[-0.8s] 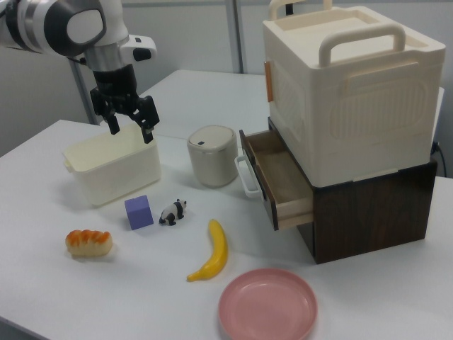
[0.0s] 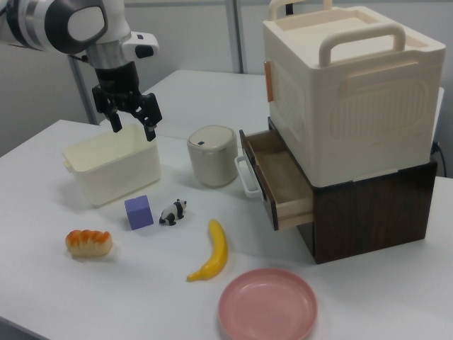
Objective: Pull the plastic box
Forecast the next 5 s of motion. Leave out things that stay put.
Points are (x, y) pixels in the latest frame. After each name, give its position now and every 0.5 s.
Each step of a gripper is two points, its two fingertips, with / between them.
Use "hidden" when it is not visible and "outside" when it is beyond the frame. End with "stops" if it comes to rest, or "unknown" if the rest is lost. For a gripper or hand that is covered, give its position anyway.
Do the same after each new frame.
cream plastic box: (114, 164) (114, 164) (114, 164) (114, 164) (114, 164) (114, 164) (114, 164) (114, 165) (115, 168) (118, 173) (121, 177)
gripper: (151, 139)/(121, 131) (150, 140)/(119, 132) (153, 144)/(122, 137) (143, 132)/(109, 129) (131, 121)/(95, 130) (126, 121)/(97, 134) (125, 143)/(98, 157) (127, 160)/(100, 173) (124, 166)/(96, 179) (129, 175)/(99, 188) (128, 176)/(97, 189)

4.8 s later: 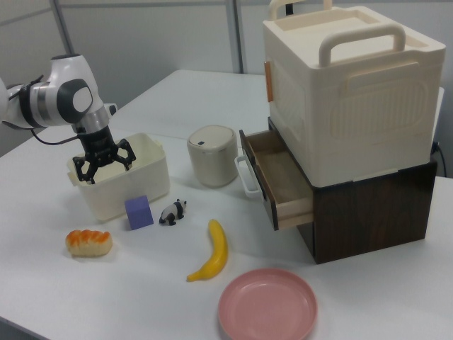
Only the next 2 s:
gripper: (128, 177)/(98, 190) (129, 164)/(97, 175) (130, 147)/(95, 149) (142, 142)/(113, 137) (146, 145)/(118, 137)

